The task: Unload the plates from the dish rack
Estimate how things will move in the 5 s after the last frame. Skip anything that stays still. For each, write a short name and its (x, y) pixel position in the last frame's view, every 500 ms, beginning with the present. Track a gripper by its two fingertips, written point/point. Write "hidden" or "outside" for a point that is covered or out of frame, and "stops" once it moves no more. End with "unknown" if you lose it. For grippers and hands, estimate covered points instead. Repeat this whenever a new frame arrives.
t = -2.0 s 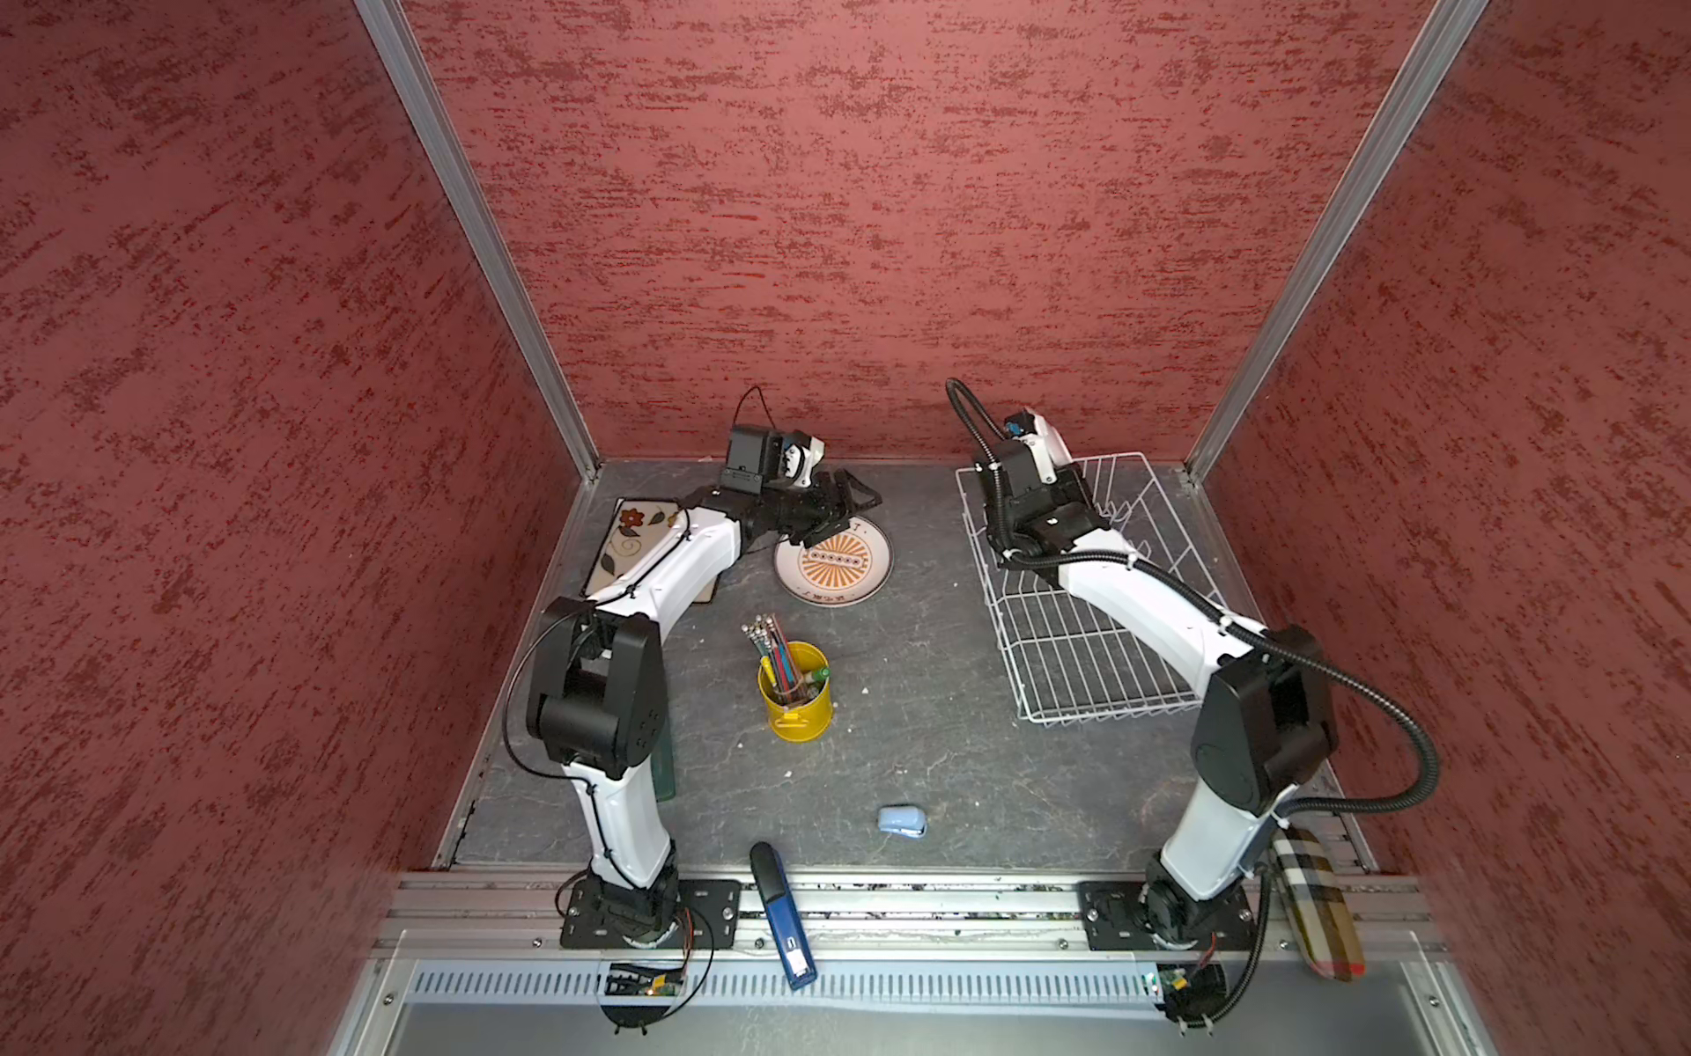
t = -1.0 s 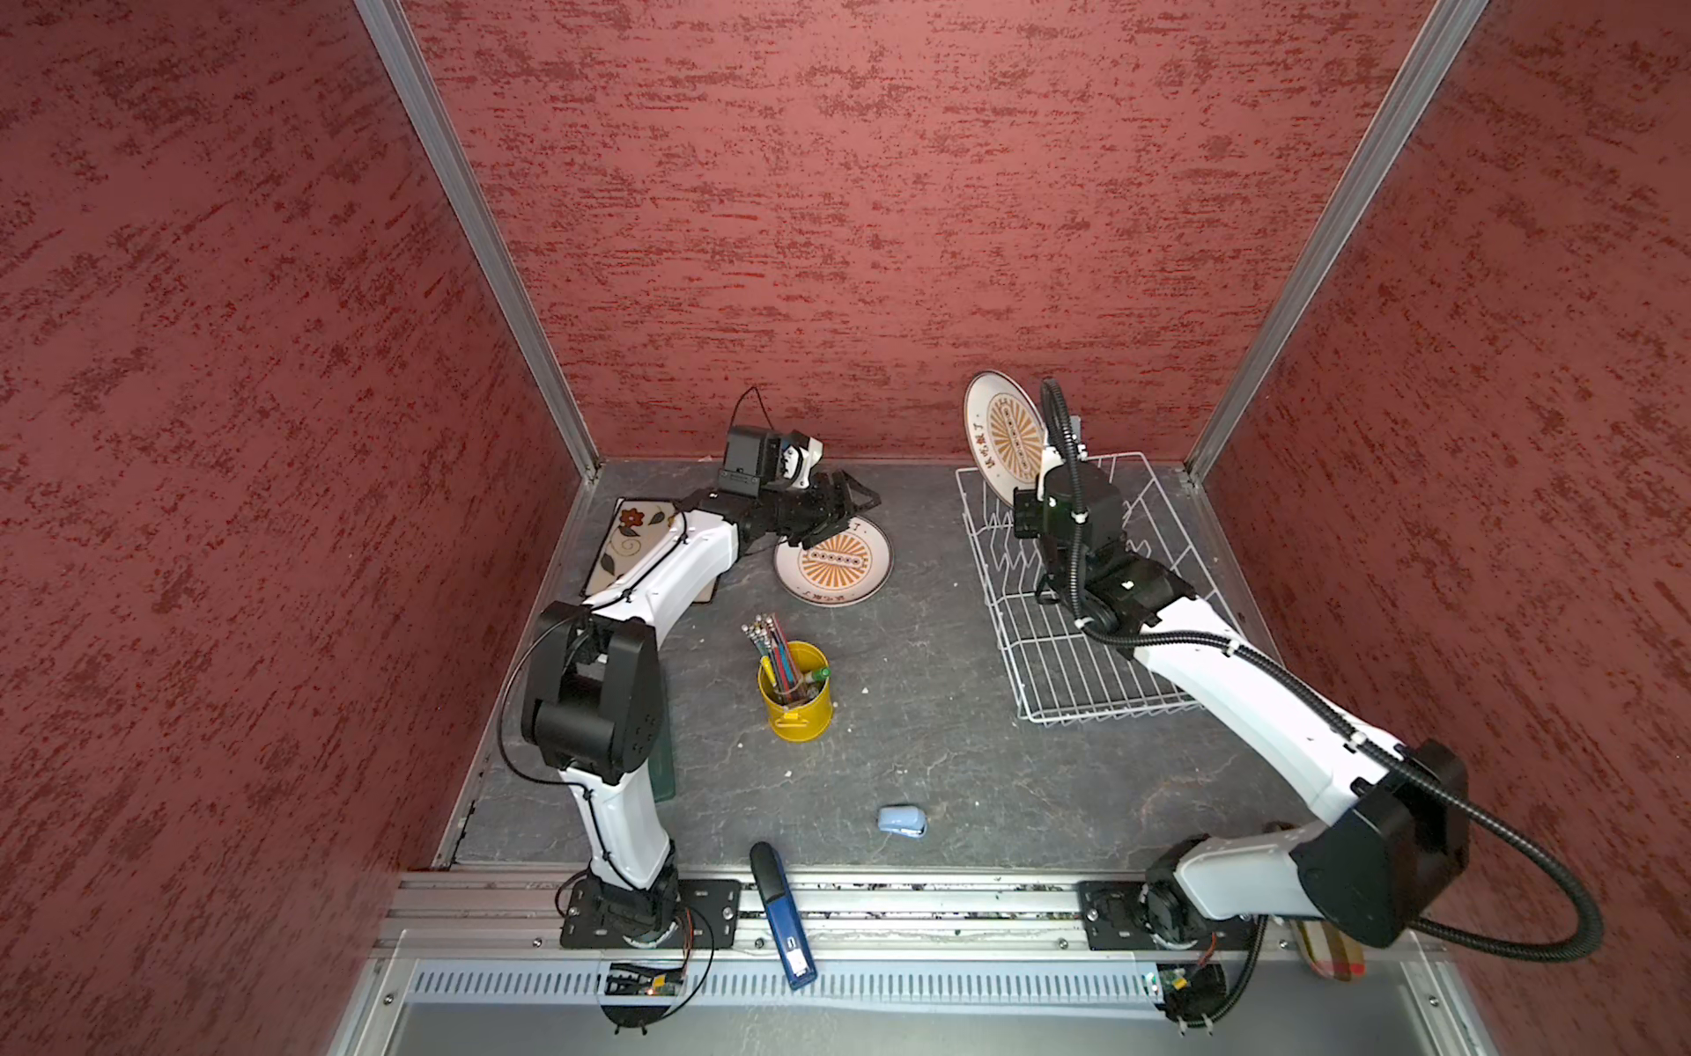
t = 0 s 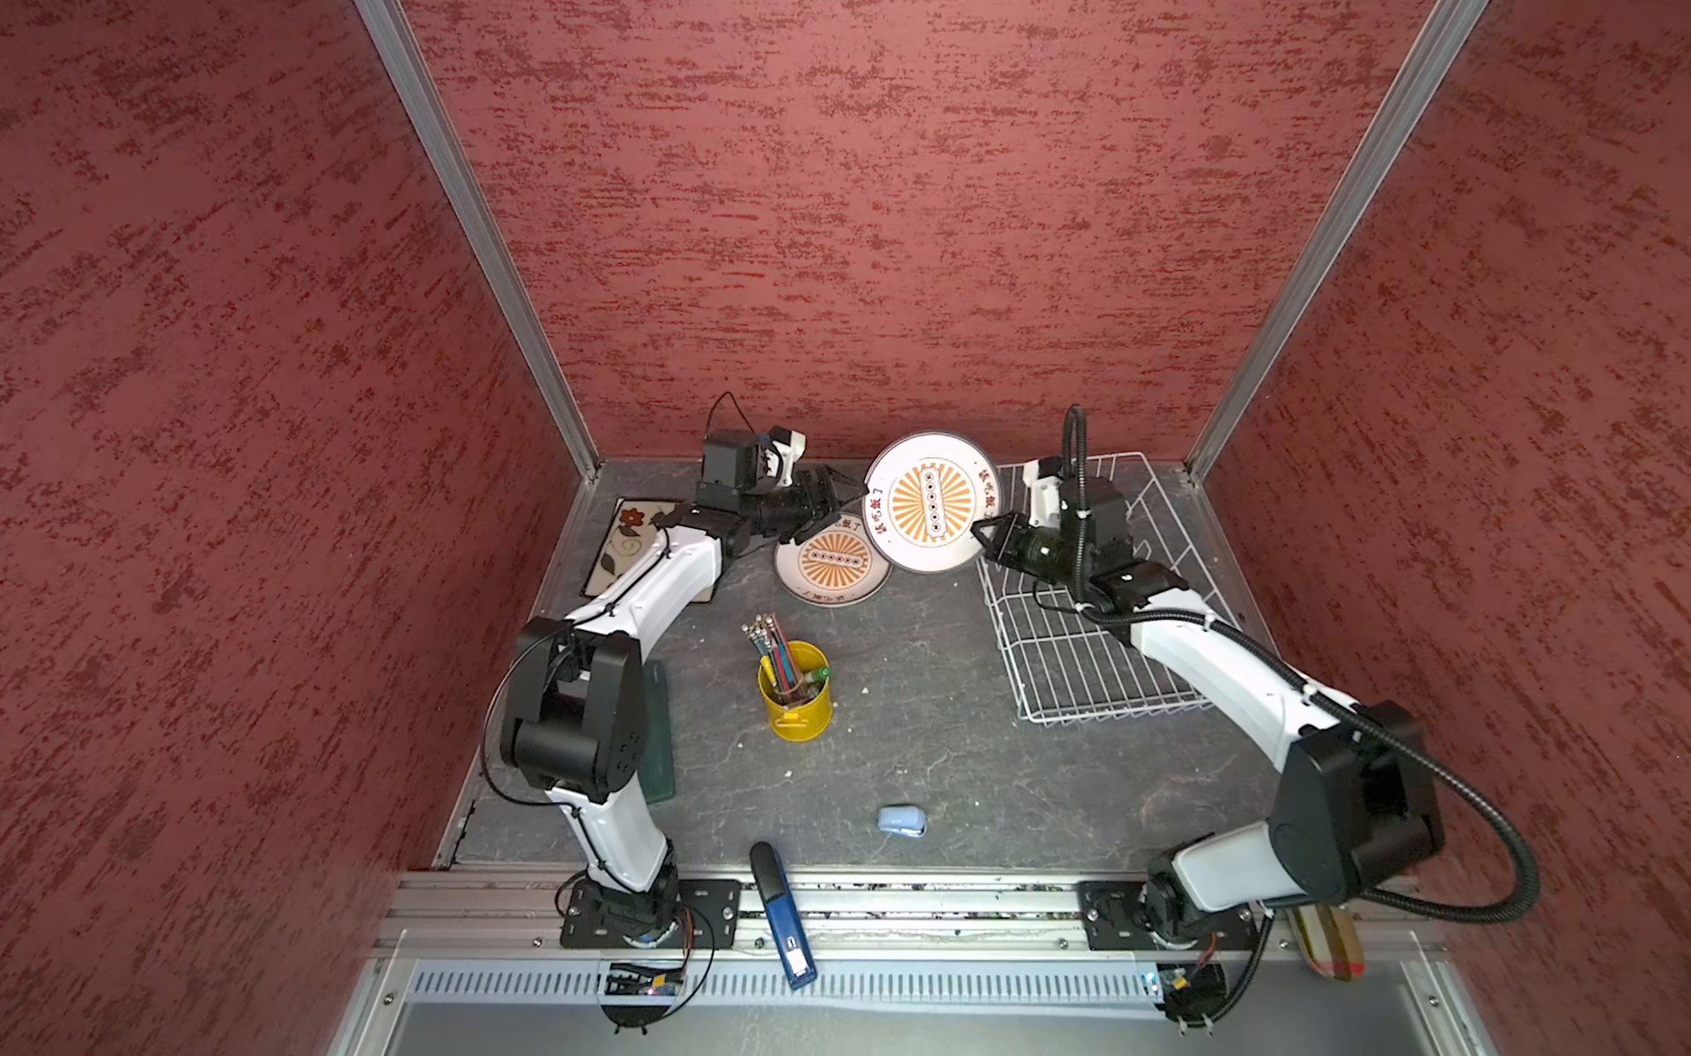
white plate with orange sunburst: (933, 502) (909, 512) (909, 508) (902, 506) (893, 510) (894, 508) (898, 505) (891, 508) (863, 513) (828, 519) (822, 539)
robot's left gripper: (841, 512)/(867, 490) (843, 510)/(868, 489) (846, 511)/(869, 492) (850, 513)/(868, 498) (855, 512)/(865, 504) (857, 510)/(864, 505) (859, 509)/(862, 506) (856, 513)/(858, 510) (829, 519)/(831, 516) (787, 523)/(790, 520) (786, 546)/(789, 543)
robot's right gripper: (974, 527)/(976, 528) (952, 538)/(953, 539) (951, 531)/(952, 533) (941, 539)/(942, 540) (934, 533)/(935, 534) (935, 532)/(936, 534) (939, 530)/(940, 532) (934, 516)/(945, 534) (935, 520)/(951, 543) (938, 525)/(959, 548) (943, 523)/(965, 544)

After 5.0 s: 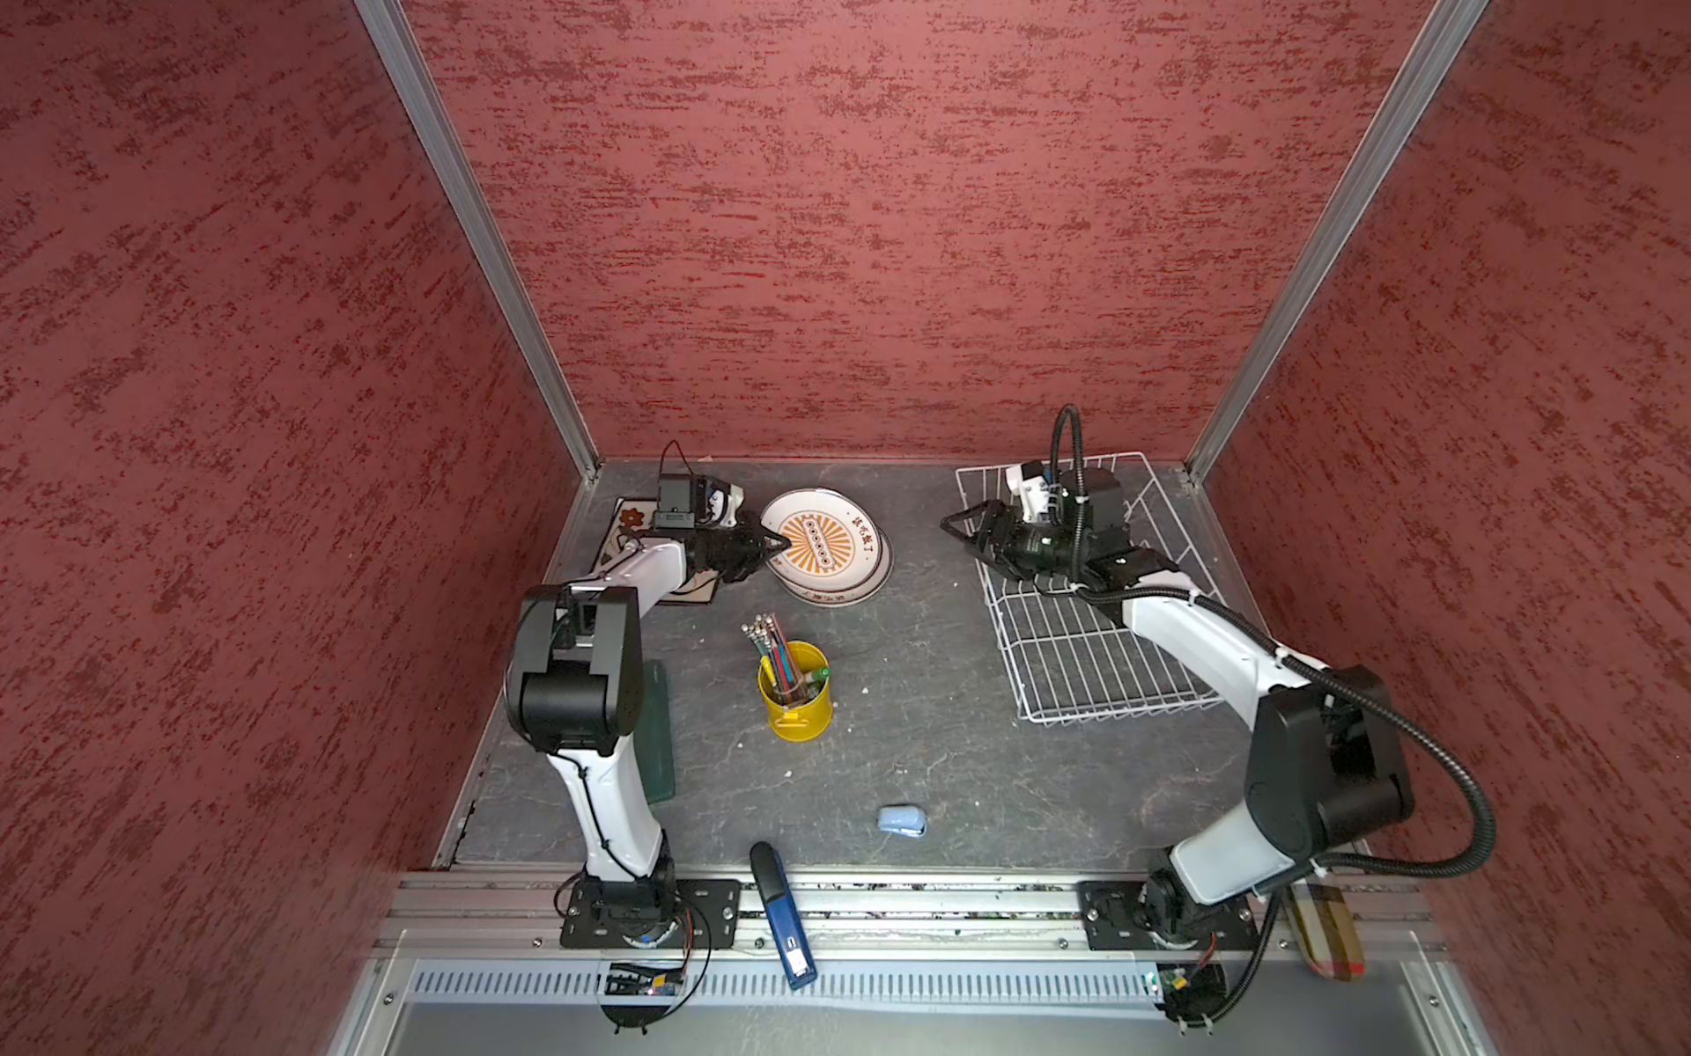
robot's left gripper: (786, 546)/(789, 543) (788, 552)/(791, 549) (791, 558)/(794, 556) (794, 556)/(798, 552) (786, 559)/(801, 547) (780, 558)/(799, 547) (779, 569)/(802, 559) (775, 577)/(803, 568) (774, 581)/(806, 571) (756, 559)/(809, 545) (713, 525)/(772, 516)
robot's right gripper: (943, 523)/(965, 544) (944, 523)/(966, 544) (944, 523)/(966, 545) (944, 524)/(966, 545) (944, 524)/(966, 546) (944, 525)/(966, 546) (944, 525)/(967, 546) (944, 525)/(967, 546) (944, 525)/(967, 546) (943, 527)/(973, 553) (986, 532)/(1025, 549)

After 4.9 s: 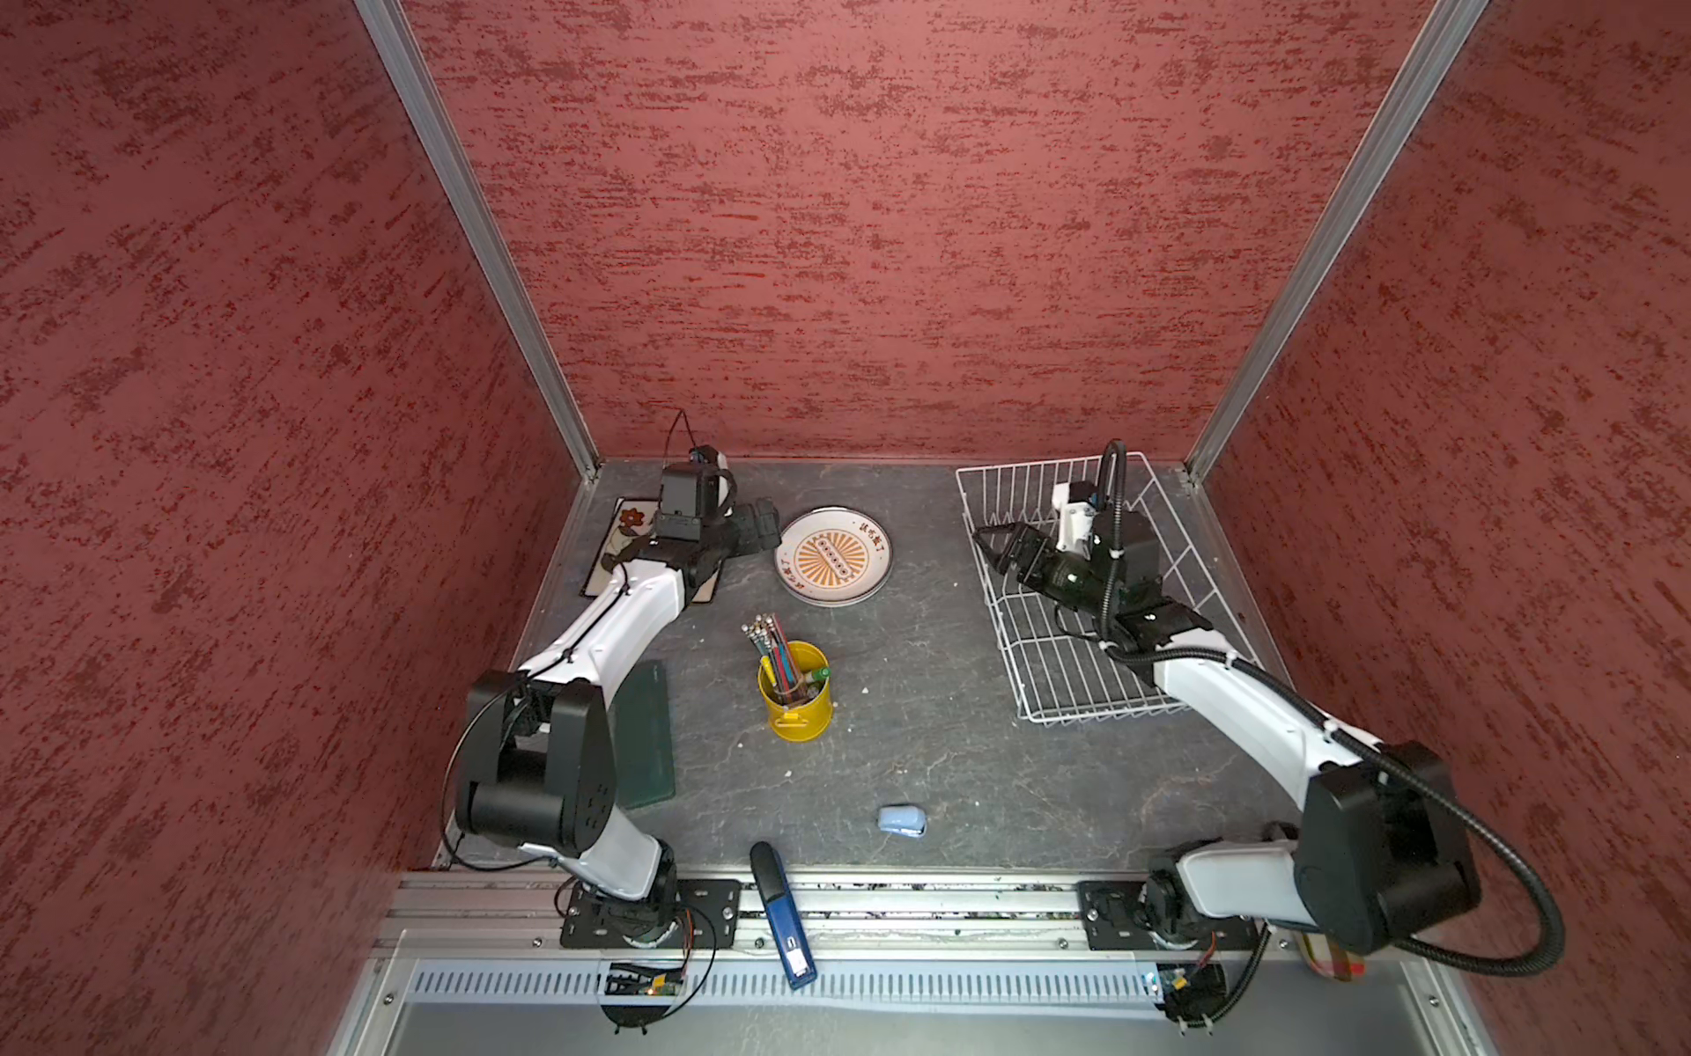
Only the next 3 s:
robot's left gripper: (718, 527)/(776, 516) (703, 513)/(768, 516) (701, 526)/(766, 534) (677, 548)/(745, 554) (658, 584)/(725, 587) (662, 597)/(724, 595) (649, 590)/(712, 581)
robot's right gripper: (976, 533)/(1012, 553) (1062, 554)/(1127, 563) (1131, 587)/(1200, 606) (1126, 590)/(1194, 608) (1119, 589)/(1186, 605) stops

